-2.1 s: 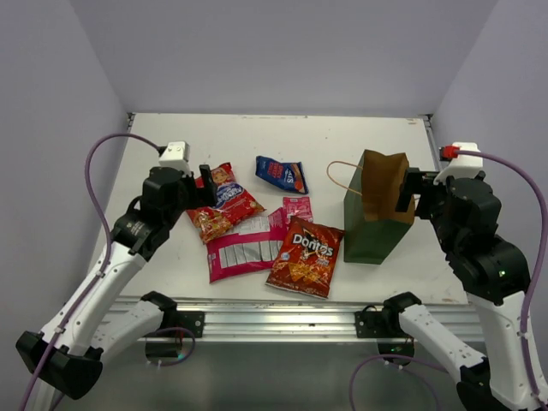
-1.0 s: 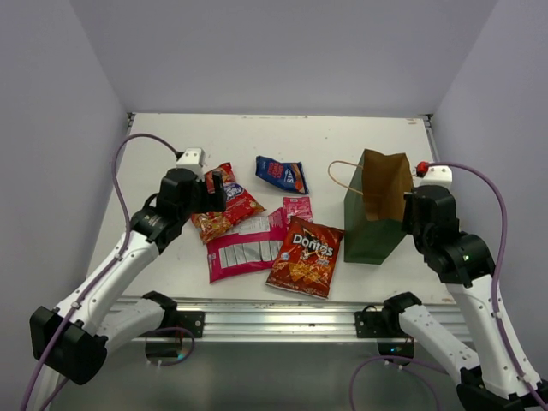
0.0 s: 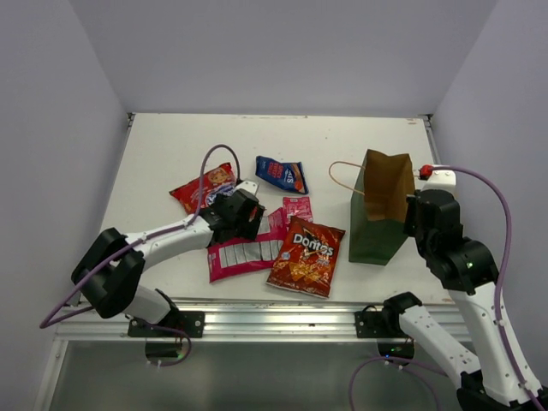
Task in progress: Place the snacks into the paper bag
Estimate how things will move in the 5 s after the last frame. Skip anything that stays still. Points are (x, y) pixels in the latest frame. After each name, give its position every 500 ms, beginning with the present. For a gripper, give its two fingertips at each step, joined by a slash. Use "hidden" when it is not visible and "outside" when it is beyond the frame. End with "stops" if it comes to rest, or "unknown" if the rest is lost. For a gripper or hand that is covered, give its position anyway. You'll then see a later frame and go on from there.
red and orange candy bag: (215, 196) (212, 195) (210, 194) (294, 178) (343, 163) (364, 142) (377, 129) (396, 127) (419, 134) (408, 156) (382, 171)
robot's left gripper: (223, 221)/(250, 229) (214, 215)/(233, 220) (226, 207)/(226, 207) (293, 154)/(293, 154) (358, 138)/(358, 138) (349, 126)/(349, 126) (371, 89)/(371, 89) (399, 91)/(399, 91) (421, 96)/(421, 96) (401, 149)/(401, 149) (374, 152)/(374, 152)

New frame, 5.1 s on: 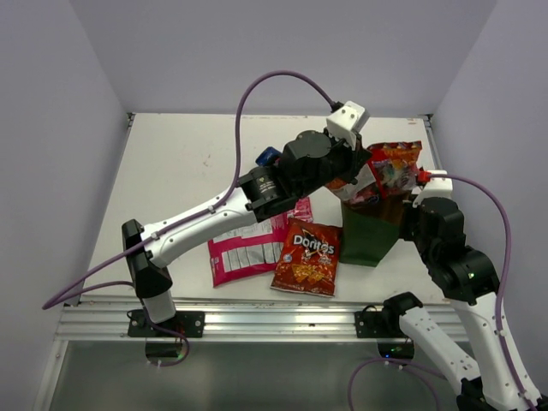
red and orange candy bag: (377, 174) (373, 181) (377, 194) (378, 203) stops
large pink snack bag: (247, 247) (247, 247) (247, 247) (247, 247) (247, 247) (248, 247) (248, 243) (262, 219) (310, 156) (393, 127) (407, 143)
red Doritos bag: (308, 258) (308, 258) (307, 258) (307, 258) (307, 258) (307, 257) (306, 253) (303, 241) (295, 223) stops
robot's left gripper: (371, 153)/(371, 153) (362, 165)/(362, 165) (394, 175)/(395, 176) (323, 154)/(331, 157) (239, 214)/(269, 220) (243, 233)/(271, 240) (262, 235)/(262, 235) (264, 220)/(264, 220) (295, 152)/(295, 152) (397, 112)/(397, 112) (406, 139)/(406, 139)

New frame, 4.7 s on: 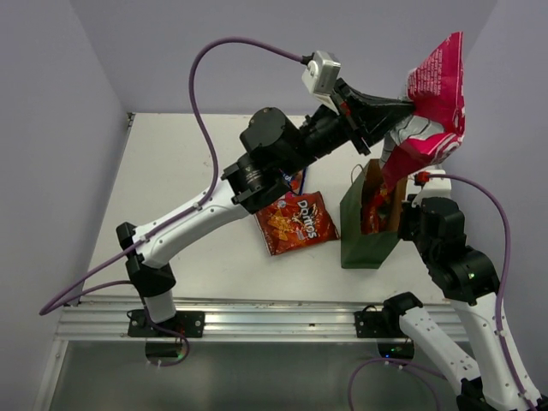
large pink snack bag: (426, 113) (391, 169) (384, 185) (382, 198) (376, 197) (371, 194) stops
red Doritos bag: (295, 223) (295, 223) (295, 223) (295, 223) (295, 223) (295, 223) (295, 223) (295, 223) (302, 216) (293, 148) (360, 136)
robot's left gripper: (413, 104)/(413, 104) (386, 160)/(386, 160) (374, 180)/(374, 180) (375, 196)/(375, 196) (379, 178)/(392, 187) (270, 171)/(293, 173) (247, 226)/(274, 227) (254, 234)/(279, 235) (287, 228)/(287, 228) (313, 135)/(313, 135) (369, 116)/(369, 116)

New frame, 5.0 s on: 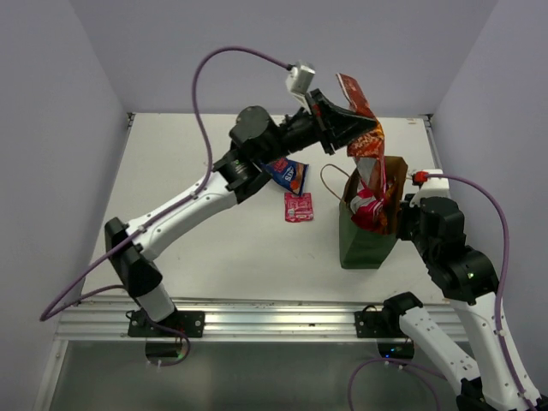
large pink snack bag: (371, 194) (369, 199) (365, 206) (365, 207) (365, 208) hidden hidden hidden hidden hidden hidden
red Doritos bag: (366, 135) (385, 162) (374, 190) (379, 188) (380, 185) (379, 192) (380, 198) (376, 202) (375, 199) (375, 194) (375, 193)
robot's left gripper: (374, 120)/(374, 120) (400, 149)/(400, 149) (390, 180)/(390, 180) (409, 161)/(409, 161) (395, 152)/(395, 152) (391, 177)/(391, 177) (396, 198)/(396, 198) (380, 212)/(380, 212) (378, 217)/(378, 217) (372, 126)/(396, 156) (249, 155)/(276, 153)

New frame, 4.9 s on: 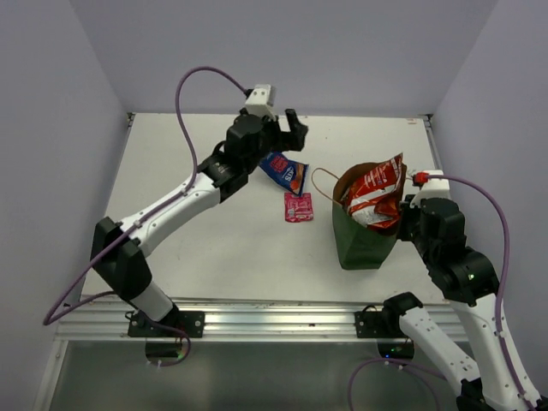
red Doritos bag: (375, 193) (375, 193) (375, 193) (375, 193) (375, 193) (374, 200) (374, 206) stops
blue chips bag: (283, 170) (283, 170) (287, 169) (299, 147) (340, 113) (376, 153) (388, 182) (385, 193) (382, 197) (373, 194) (373, 194)
robot's left gripper: (278, 126)/(308, 129) (257, 162)/(283, 158) (261, 171)/(285, 167) (293, 156)/(293, 156) (336, 94)/(336, 94) (374, 164)/(374, 164) (393, 195)/(393, 195) (371, 213)/(371, 213) (373, 206)/(374, 208) (292, 125)/(307, 130) (267, 202)/(290, 205)

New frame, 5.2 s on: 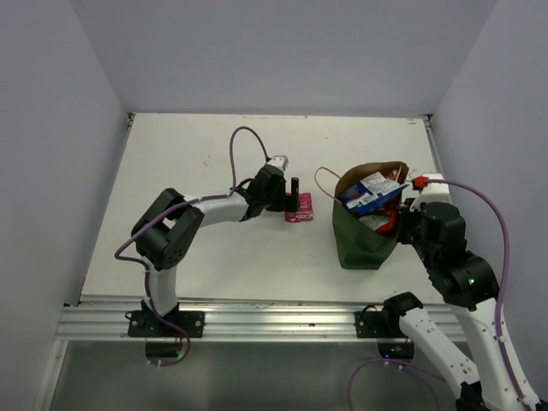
blue chips bag: (373, 194) (373, 194) (373, 194) (373, 194) (373, 194) (371, 198) (369, 205) (372, 210) (360, 203) (355, 198) (354, 198)
small pink packet: (298, 207) (299, 208) (304, 212) (300, 206) (302, 163) (345, 154) (392, 199) (390, 211) (382, 217) (376, 215) (372, 214)
robot's left gripper: (275, 202)/(298, 205) (288, 196)/(311, 198) (299, 202)/(304, 203) (300, 206)/(300, 206) (289, 143)/(289, 143) (365, 141)/(365, 141) (403, 190)/(403, 190) (390, 204)/(390, 204) (369, 209)/(369, 209) (360, 185)/(376, 197) (290, 142)/(331, 150)

